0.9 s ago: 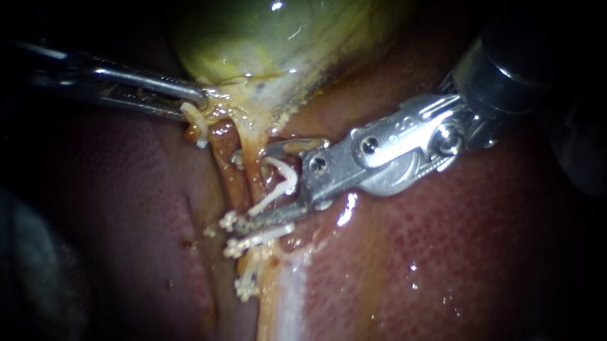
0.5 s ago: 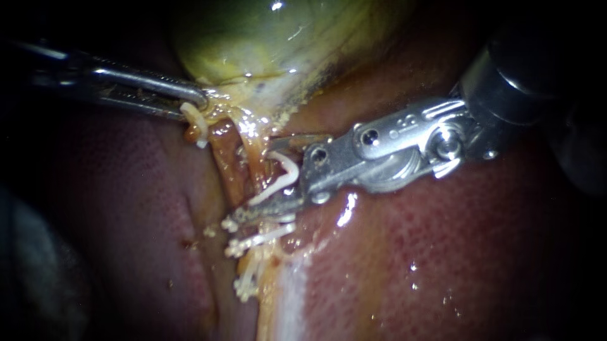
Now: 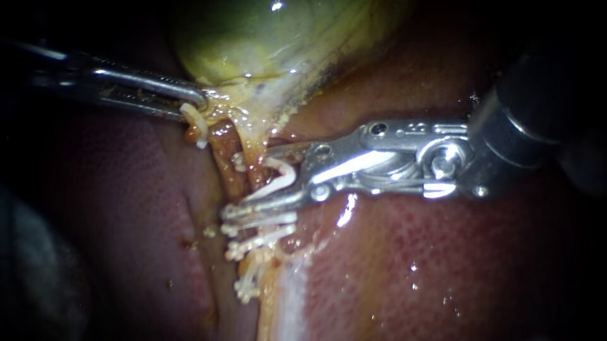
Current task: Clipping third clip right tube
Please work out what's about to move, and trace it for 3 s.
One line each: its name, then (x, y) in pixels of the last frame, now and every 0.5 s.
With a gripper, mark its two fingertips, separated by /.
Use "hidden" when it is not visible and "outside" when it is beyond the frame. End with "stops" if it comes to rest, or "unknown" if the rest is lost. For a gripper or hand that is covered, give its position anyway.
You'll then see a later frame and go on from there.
white surgical clip: (265, 183) (251, 177) (242, 167) (237, 155) (237, 141) (237, 126) (237, 117)
white surgical clip: (258, 224) (254, 219) (254, 218) (253, 213) (254, 202) (255, 191) (255, 185)
white surgical clip: (261, 241) (257, 238) (257, 237) (257, 232) (257, 222) (256, 212) (256, 206)
tan tissue tube: (261, 210) (258, 208) (258, 207) (258, 203) (259, 195) (259, 187) (260, 182)
right gripper: (234, 160)/(223, 215) (218, 159)/(204, 201) (212, 153)/(196, 185) (206, 145)/(191, 170) (200, 134)/(189, 154) (195, 124)/(188, 138) (192, 117)/(187, 129)

